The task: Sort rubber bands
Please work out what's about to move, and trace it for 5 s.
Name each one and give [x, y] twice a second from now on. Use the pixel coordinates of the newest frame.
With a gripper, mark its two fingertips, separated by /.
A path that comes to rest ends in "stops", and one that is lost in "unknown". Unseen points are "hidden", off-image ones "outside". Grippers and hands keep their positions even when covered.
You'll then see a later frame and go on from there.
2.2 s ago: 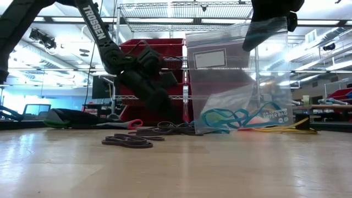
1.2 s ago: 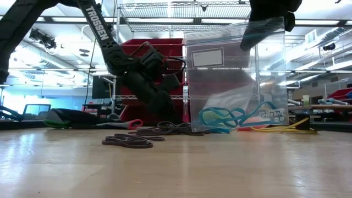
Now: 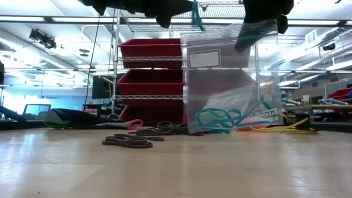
clear zipper bag: [232, 79] [224, 76] [221, 75] [220, 77] [218, 77] [227, 79] [229, 85] [227, 87] [223, 88] [228, 86] [231, 86]
bunch of teal rubber bands: [234, 117] [226, 115] [223, 115] [223, 115] [222, 114] [232, 115] [234, 122] [230, 126] [221, 126] [227, 119] [231, 123]
teal rubber band: [197, 15] [213, 40] [220, 106] [220, 105] [218, 105] [224, 111] [222, 117] [217, 118] [211, 117] [216, 111] [216, 115]
robot's left gripper: [194, 5]/[194, 5] outside [214, 16]/[214, 16] [207, 13]/[204, 11] [203, 38]/[197, 38] [199, 54]/[199, 54] [199, 55]/[199, 55] [202, 51]/[202, 51] [203, 49]/[203, 49] [204, 44]/[204, 44] [196, 53]/[196, 53]
robot's right gripper: [238, 50]/[238, 50] [231, 49]/[231, 49] [229, 48]/[229, 48] [226, 50]/[226, 50] [222, 48]/[222, 48] [220, 46]/[221, 47] [242, 53]/[244, 58] [250, 50]/[252, 55] [250, 54]/[250, 54] [235, 62]/[235, 62] [239, 58]/[239, 59]

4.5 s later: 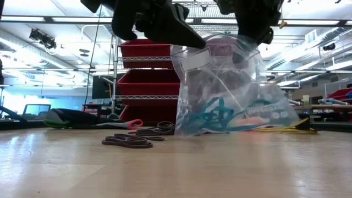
clear zipper bag: [228, 86] [231, 86] [234, 85] [223, 90] [223, 90] [210, 79] [203, 78] [212, 84] [219, 92] [217, 90] [215, 89]
bunch of teal rubber bands: [227, 119] [231, 123] [235, 128] [223, 129] [225, 127] [211, 113] [202, 113] [212, 119] [222, 123] [220, 123] [217, 122]
teal rubber band: [216, 111] [216, 115] [216, 119] [207, 123] [204, 121] [196, 109] [194, 110] [205, 116] [213, 122] [211, 121] [209, 120]
robot's left gripper: [204, 44]/[204, 44] [196, 53]/[196, 53] [198, 48]/[198, 48] [199, 42]/[198, 42] [194, 50]/[194, 50] [196, 45]/[194, 46] [206, 49]/[204, 49] [208, 24]/[206, 21] [166, 76]/[164, 80] [187, 57]/[189, 55] [202, 75]/[206, 72]
robot's right gripper: [235, 62]/[235, 62] [239, 58]/[239, 59] [252, 49]/[254, 60] [268, 80]/[269, 84] [260, 70]/[260, 70] [239, 48]/[239, 48] [234, 59]/[234, 59] [243, 62]/[243, 62] [244, 63]/[244, 63] [241, 62]/[241, 62] [239, 61]/[239, 61]

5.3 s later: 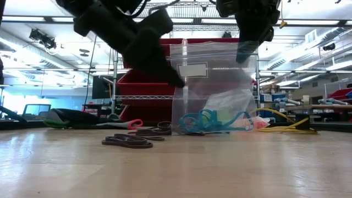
clear zipper bag: [214, 88] [217, 87] [221, 85] [223, 84] [224, 86] [225, 87] [223, 88] [219, 87] [218, 87] [217, 87] [215, 86]
bunch of teal rubber bands: [216, 122] [220, 121] [224, 120] [224, 121] [223, 123] [222, 125] [221, 125] [219, 125] [218, 125] stops
teal rubber band: [208, 120] [212, 120] [215, 118] [216, 119] [215, 121] [214, 123] [213, 124] [210, 124] [209, 124] stops
teal rubber band: [206, 126] [206, 126] [206, 126] [206, 126] [206, 126] [206, 126] [203, 126] [196, 126] [189, 122] [177, 112] [164, 116]
teal rubber band: [215, 130] [215, 130] [215, 130] [214, 130] [213, 130] [212, 129] [208, 129] [201, 128] [195, 128] [190, 128] [187, 128]
robot's left gripper: [183, 85]/[185, 85] [160, 102]/[161, 108] [173, 121]/[177, 122] [186, 129]/[189, 129] [185, 131]/[185, 131] [185, 118]/[185, 118] [184, 117]/[190, 114] [191, 129]/[198, 126] [186, 129]/[186, 129] [179, 79]/[179, 79] [169, 104]/[169, 104]
robot's right gripper: [240, 62]/[240, 62] [244, 62]/[244, 62] [250, 55]/[250, 55] [255, 68]/[255, 68] [261, 70]/[261, 70] [261, 66]/[261, 66] [257, 64]/[257, 64] [253, 62]/[253, 62] [251, 62]/[251, 62] [251, 62]/[251, 62] [249, 60]/[249, 60]

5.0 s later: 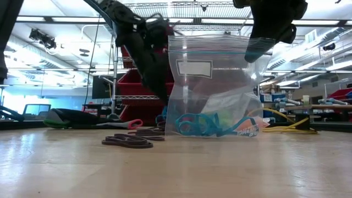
clear zipper bag: [215, 86] [215, 86] [214, 86] [213, 85] [212, 84] [209, 83] [206, 82] [204, 81] [202, 80] [201, 80] [200, 82]
bunch of teal rubber bands: [216, 125] [215, 125] [215, 125] [214, 125] [213, 125] [210, 124] [206, 123] [204, 122] [202, 121] [201, 121] [200, 123]
teal rubber band: [207, 124] [207, 124] [206, 124] [206, 124] [205, 124] [202, 122] [198, 121] [196, 120] [195, 119] [194, 119] [193, 122]
teal rubber band: [164, 116] [158, 124] [158, 123] [158, 124] [159, 126] [160, 126] [162, 126] [167, 121] [174, 106] [168, 102] [155, 131]
robot's left gripper: [169, 104]/[169, 104] [147, 130]/[147, 130] [155, 122]/[156, 123] [168, 117]/[168, 118] [163, 117]/[164, 118] [171, 111]/[172, 111] [173, 124]/[175, 125] [174, 133]/[175, 134] [185, 92]/[185, 92] [178, 77]/[178, 77] [189, 70]/[189, 70]
robot's right gripper: [249, 60]/[249, 60] [249, 60]/[249, 60] [248, 60]/[248, 60] [246, 59]/[246, 59] [246, 59]/[246, 59] [244, 57]/[244, 57] [239, 57]/[239, 57] [237, 56]/[237, 56] [235, 55]/[235, 55] [234, 54]/[234, 54] [233, 59]/[233, 59]

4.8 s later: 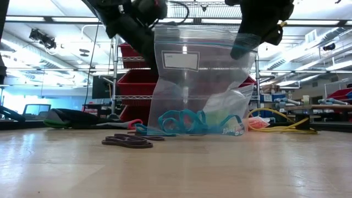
clear zipper bag: [200, 81] [199, 84] [197, 82] [195, 81] [195, 81] [196, 81] [195, 81] stops
bunch of teal rubber bands: [200, 122] [200, 124] [197, 123] [195, 123] [195, 123] [196, 123] [195, 123] stops
teal rubber band: [187, 128] [187, 128] [187, 128] [187, 128] [187, 128] [187, 128] [187, 128] [184, 127] [180, 118] [176, 110] [179, 68]
robot's left gripper: [183, 81]/[183, 81] [195, 49]/[195, 49] [175, 95]/[175, 95] [162, 124]/[162, 125] [166, 122]/[167, 122] [165, 122]/[166, 123] [161, 125]/[162, 126] [161, 119]/[161, 119] [161, 102]/[161, 102] [161, 103]/[161, 103] [169, 87]/[169, 87]

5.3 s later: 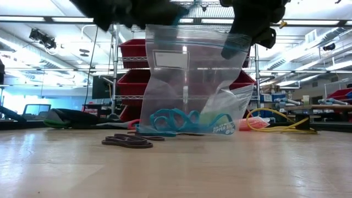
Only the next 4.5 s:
clear zipper bag: [191, 80] [193, 82] [191, 81] [190, 81] [190, 80] [195, 82] [200, 85] [198, 84] [195, 85] [190, 80]
bunch of teal rubber bands: [191, 121] [194, 123] [191, 123] [190, 122] [190, 122] [196, 122] [205, 123] [202, 124] [199, 123] [190, 123]
teal rubber band: [188, 12] [200, 13] [201, 32] [199, 19] [196, 6] [199, 19] [204, 39] [202, 81] [202, 112] [196, 110]
robot's left gripper: [186, 12]/[186, 12] [193, 13]/[193, 13] [199, 44]/[199, 44] [204, 20]/[204, 20] outside [215, 29]/[215, 29] [203, 53]/[204, 53] [200, 34]/[202, 31] [175, 36]/[162, 37] [176, 14]/[160, 13]

